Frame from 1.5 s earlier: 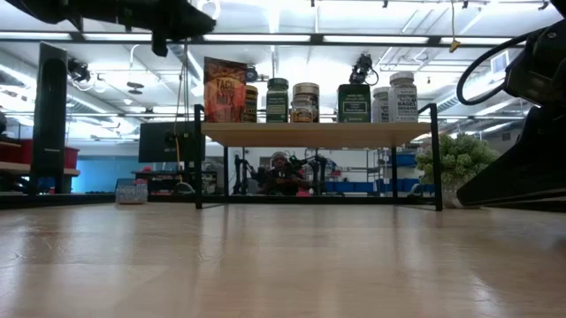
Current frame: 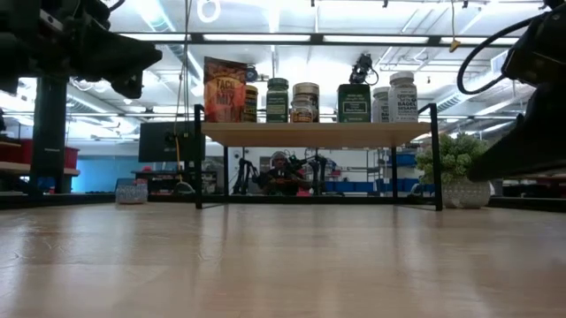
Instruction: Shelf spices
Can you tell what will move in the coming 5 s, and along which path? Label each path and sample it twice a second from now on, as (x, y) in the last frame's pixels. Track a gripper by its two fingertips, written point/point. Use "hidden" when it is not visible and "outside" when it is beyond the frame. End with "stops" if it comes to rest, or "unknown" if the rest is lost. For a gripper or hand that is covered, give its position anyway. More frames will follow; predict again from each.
robot's left gripper: (161, 53)/(155, 47) (146, 69)/(139, 64) (142, 72)/(134, 67) stops
robot's right gripper: (471, 175)/(468, 179) (475, 120)/(469, 128) (475, 116)/(469, 123) (486, 119)/(478, 127) (491, 104)/(481, 114) (442, 91)/(433, 100) (431, 111)/(425, 117) (445, 85)/(437, 92) (449, 90)/(443, 97) (447, 135)/(441, 139) (452, 166)/(447, 169)

